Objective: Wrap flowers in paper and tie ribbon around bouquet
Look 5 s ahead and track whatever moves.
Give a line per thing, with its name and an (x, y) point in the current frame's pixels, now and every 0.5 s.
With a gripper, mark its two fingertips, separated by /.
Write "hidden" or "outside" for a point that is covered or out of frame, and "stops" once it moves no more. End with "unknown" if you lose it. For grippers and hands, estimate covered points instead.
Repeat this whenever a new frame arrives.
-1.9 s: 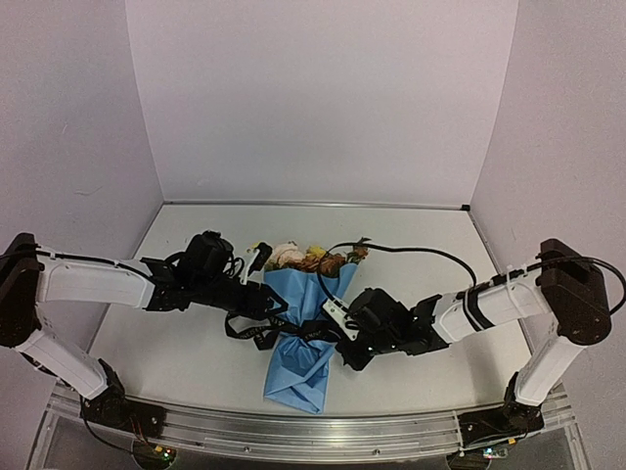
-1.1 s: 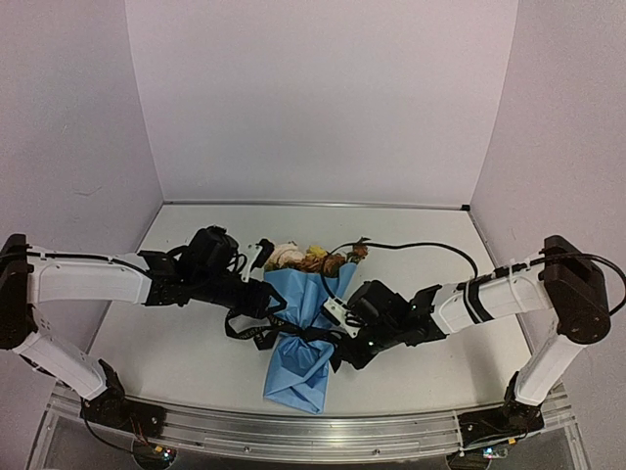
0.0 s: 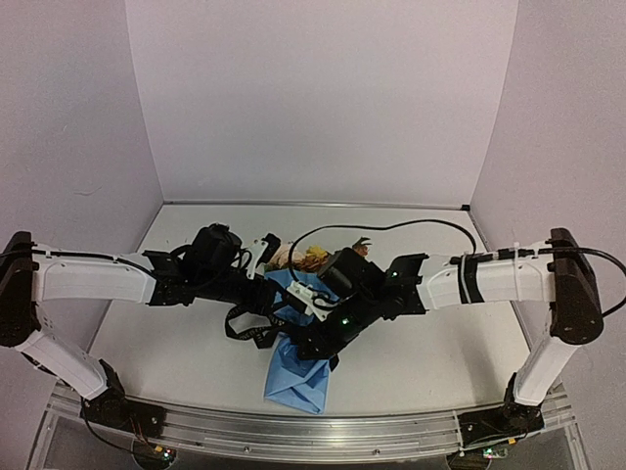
left gripper: (290, 302)/(287, 305) (306, 312)/(303, 317) (325, 321)/(322, 326) (310, 314)/(308, 319) (296, 307)/(293, 312) (288, 307)/(285, 312) (287, 307)/(284, 311) (290, 310)/(287, 315) (290, 310)/(287, 315) (277, 308)/(273, 314) (280, 329)/(276, 336)
right gripper: (296, 352)/(299, 358) (300, 366)/(304, 372) (327, 361)/(331, 367) (331, 353)/(334, 359) (334, 346)/(337, 352) (325, 336)/(328, 342) (333, 349)/(335, 354) (326, 355)/(330, 362) (328, 344)/(331, 352) (331, 336)/(335, 343) (331, 337)/(335, 344)

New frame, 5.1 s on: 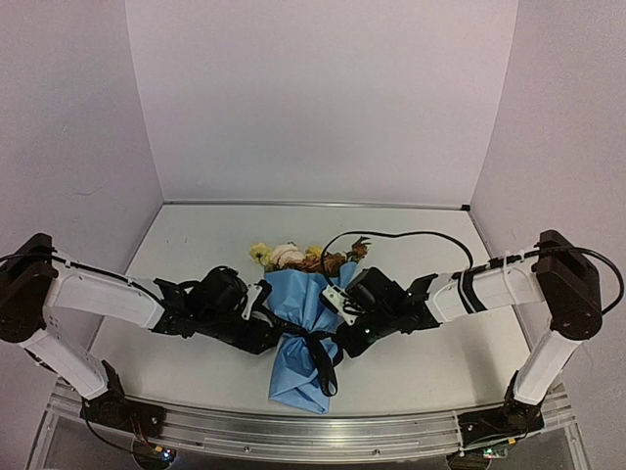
black printed ribbon: (292, 342) (296, 341) (301, 337) (299, 334) (297, 332) (297, 332) (295, 332) (303, 331) (311, 331) (315, 331) (320, 331)
left gripper: (281, 333)/(277, 341) (286, 334)/(282, 341) (273, 334)/(269, 341) (288, 316)/(283, 322) (302, 305)/(297, 311) (311, 342)/(308, 349) (304, 339)/(301, 345) stops
right gripper: (332, 337)/(335, 344) (331, 336)/(335, 343) (340, 330)/(344, 339) (342, 333)/(348, 344) (344, 335)/(351, 347) (342, 328)/(349, 342) (354, 324)/(357, 336) (371, 320)/(374, 329) (388, 315)/(391, 323) (399, 313)/(403, 321) (405, 312)/(410, 321)

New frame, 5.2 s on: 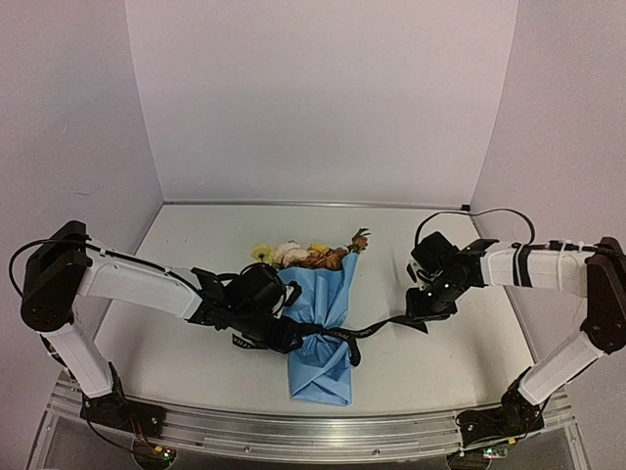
left gripper: (302, 342)/(299, 348) (284, 309)/(281, 315) (268, 310)/(264, 316) (261, 322)/(257, 328) (262, 328)/(253, 337) (263, 333)/(252, 345) (267, 333)/(256, 347) (270, 331)/(260, 345) (269, 330)/(262, 341) (272, 330)/(267, 338) (273, 324)/(268, 333)
right gripper: (406, 311)/(412, 321) (373, 332)/(379, 340) (362, 347)/(369, 356) (359, 354)/(368, 365) (354, 350)/(361, 366) (350, 350)/(354, 365) (351, 354)/(355, 365) (356, 355)/(361, 365) (364, 351)/(370, 362) (368, 350)/(374, 360) (371, 350)/(378, 360)

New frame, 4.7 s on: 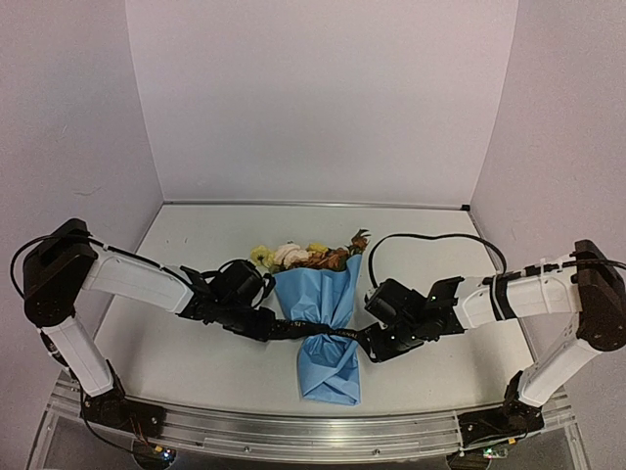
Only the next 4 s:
left gripper: (276, 329)/(271, 338) (270, 319)/(265, 329) (259, 318)/(255, 327) (247, 318)/(244, 326) (239, 316)/(236, 324) (249, 308)/(244, 317) (264, 276)/(258, 285) (260, 235)/(258, 244) (253, 220)/(255, 229)
right gripper: (368, 350)/(374, 360) (375, 350)/(382, 360) (379, 351)/(387, 362) (384, 353)/(391, 364) (385, 353)/(391, 364) (378, 347)/(385, 359) (376, 326)/(386, 341) (397, 302)/(407, 321) (414, 292)/(422, 314)

